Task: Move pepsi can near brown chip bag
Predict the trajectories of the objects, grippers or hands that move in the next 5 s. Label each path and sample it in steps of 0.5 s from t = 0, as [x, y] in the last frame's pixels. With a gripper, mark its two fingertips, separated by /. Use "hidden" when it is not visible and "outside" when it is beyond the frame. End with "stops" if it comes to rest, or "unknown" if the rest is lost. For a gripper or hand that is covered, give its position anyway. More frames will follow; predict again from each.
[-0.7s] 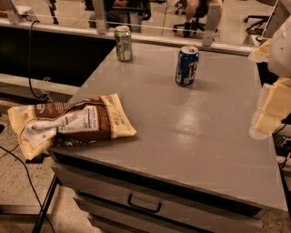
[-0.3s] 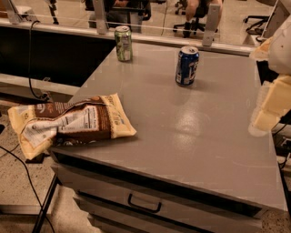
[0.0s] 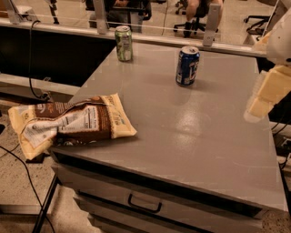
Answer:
blue Pepsi can: [187, 66] [187, 66] [187, 66] [187, 66] [187, 66] [187, 66] [187, 66] [187, 66] [185, 66] [181, 63] [172, 63]
robot gripper with yellow fingers: [251, 118]/[253, 49] [238, 94]/[247, 42] [223, 77]/[235, 38] [211, 68]/[224, 37] [202, 68]/[213, 37] [189, 66]/[200, 41] [183, 66]/[193, 44] [181, 68]/[189, 48] [180, 65]/[187, 50] [178, 60]/[183, 49] [170, 60]/[175, 48]

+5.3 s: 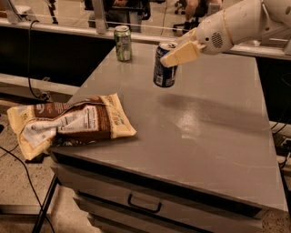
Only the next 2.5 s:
blue Pepsi can: [166, 65] [154, 81] [146, 92] [141, 99] [141, 103] [141, 105]
robot gripper with yellow fingers: [164, 62]/[169, 48] [153, 78]/[157, 62] [146, 91]/[148, 72] [143, 101]/[143, 77] [146, 111]/[144, 78] [148, 118]/[145, 78]

